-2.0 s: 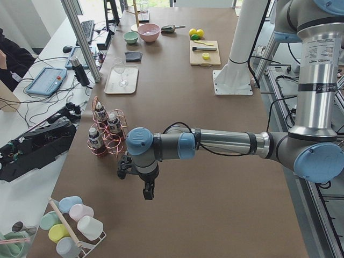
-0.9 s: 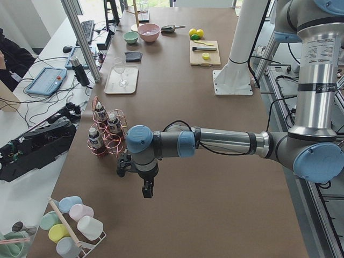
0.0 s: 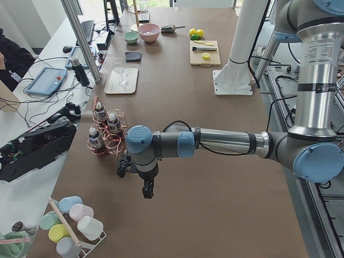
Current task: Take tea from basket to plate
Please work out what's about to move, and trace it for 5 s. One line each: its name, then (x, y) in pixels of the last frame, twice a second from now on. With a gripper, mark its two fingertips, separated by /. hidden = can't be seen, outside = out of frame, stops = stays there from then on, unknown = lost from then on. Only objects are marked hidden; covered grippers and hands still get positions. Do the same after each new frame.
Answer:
robot's left gripper: (151, 195)/(154, 175) (151, 195)/(154, 175) (152, 196)/(155, 176) (153, 196)/(156, 176) (152, 196)/(155, 176) (151, 195)/(154, 175) (145, 191)/(150, 171) (118, 165)/(130, 149) (95, 124)/(114, 119) (96, 105)/(115, 104) (84, 104)/(103, 103)

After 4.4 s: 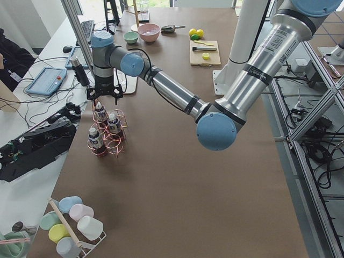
copper wire basket: (107, 132) (107, 132) (107, 132) (108, 132) (108, 131) (109, 131) (116, 119) (124, 106) (132, 94) (137, 89) (144, 85)
tea bottle: (102, 115) (102, 115) (102, 115) (102, 115) (103, 114) (104, 114) (111, 102) (120, 88) (128, 77) (134, 73) (141, 70)
tea bottle: (97, 142) (97, 142) (97, 142) (97, 141) (98, 141) (98, 140) (106, 128) (114, 115) (122, 103) (127, 98) (136, 93)
tea bottle: (115, 127) (115, 127) (115, 127) (115, 127) (116, 126) (117, 125) (125, 114) (134, 101) (142, 91) (147, 87) (154, 83)
robot's left gripper: (96, 106)/(115, 105) (85, 104)/(105, 103) (82, 103)/(101, 103) (86, 105)/(104, 105) (90, 106)/(105, 106) (96, 104)/(100, 104) (98, 97)/(102, 97) (109, 80)/(113, 81) (122, 59)/(127, 59) (127, 51)/(132, 52) (142, 53)/(147, 54)

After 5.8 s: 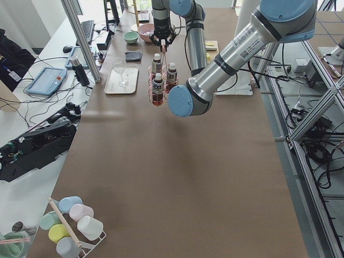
copper wire basket: (163, 81) (170, 75) (175, 71) (177, 70) (177, 70) (175, 71) stops
tea bottle: (157, 68) (163, 63) (168, 61) (169, 60) (170, 60) (170, 60) (169, 60) (168, 61) (168, 61) (167, 59) (164, 54)
tea bottle: (157, 90) (165, 84) (170, 80) (171, 79) (171, 78) stops
tea bottle: (171, 78) (176, 72) (180, 68) (183, 67) (183, 67) (183, 69) (182, 69) stops
robot's left gripper: (162, 52)/(166, 51) (169, 49)/(173, 48) (175, 43)/(179, 42) (176, 43)/(179, 42) (173, 46)/(177, 45) stops
robot's right gripper: outside outside (168, 4)/(168, 2) (160, 14)/(162, 11) (155, 24)/(160, 21) (153, 29)/(158, 26) (158, 42)/(165, 39) (163, 47)/(170, 43) (163, 49)/(169, 46) (164, 51)/(169, 48) (166, 51)/(169, 49)

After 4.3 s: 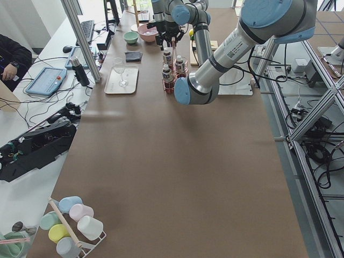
copper wire basket: (175, 71) (174, 71) (174, 71) (174, 71) (173, 71) (173, 71) (169, 72) (165, 73) (160, 74) (146, 91) (129, 108)
tea bottle: (168, 61) (165, 56) (163, 51) (159, 47) (141, 50) (123, 52) (122, 55) (122, 58) (123, 61) stops
tea bottle: (168, 79) (168, 79) (168, 79) (168, 79) (168, 79) (168, 80) (163, 81) (157, 82) (151, 84) (134, 102) (117, 120)
tea bottle: (180, 69) (180, 69) (179, 69) (179, 69) (179, 69) (178, 69) (175, 70) (171, 71) (166, 71) (152, 89) (136, 106)
robot's left gripper: (172, 47)/(175, 47) (172, 47)/(175, 46) (172, 47)/(175, 47) (172, 47)/(175, 47) (172, 47)/(175, 47) (172, 46)/(175, 46) (170, 44)/(174, 44) (165, 43)/(169, 42) (153, 46)/(157, 46) (136, 62)/(140, 63) (117, 81)/(122, 82)
robot's right gripper: (163, 50)/(169, 47) (166, 52)/(169, 50) (165, 46)/(167, 44) (151, 29)/(154, 28) (128, 28)/(131, 27) (120, 40)/(122, 39) (120, 50)/(121, 48) (120, 51)/(122, 48) (121, 41)/(123, 36) (139, 25)/(139, 21) (162, 12)/(162, 7)

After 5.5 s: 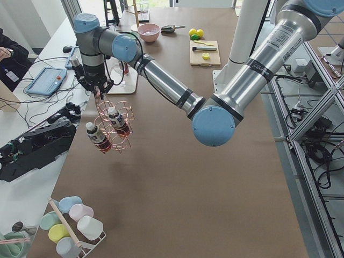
copper wire basket: (112, 125) (107, 130) (102, 134) (99, 138) stops
tea bottle: (99, 138) (93, 142) (88, 147) (84, 150) (86, 150) stops
tea bottle: (119, 122) (113, 127) (108, 131) (105, 134) stops
robot's left gripper: (98, 97)/(103, 98) (86, 109)/(91, 109) (81, 114)/(86, 114) (81, 115)/(85, 116) (83, 114)/(88, 115) (83, 114)/(88, 115) (80, 116)/(91, 118) (75, 113)/(95, 116) (73, 107)/(94, 108) (82, 106)/(102, 100) (97, 131)/(107, 117)

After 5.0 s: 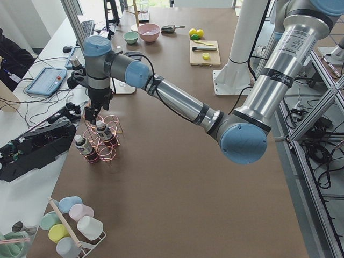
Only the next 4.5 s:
robot's left gripper: (96, 129)/(107, 115) (110, 157)/(115, 141) (119, 164)/(125, 148) (140, 179)/(146, 162) (158, 195)/(161, 175) (163, 200)/(165, 180) (160, 192)/(163, 172) (156, 189)/(160, 170) stops

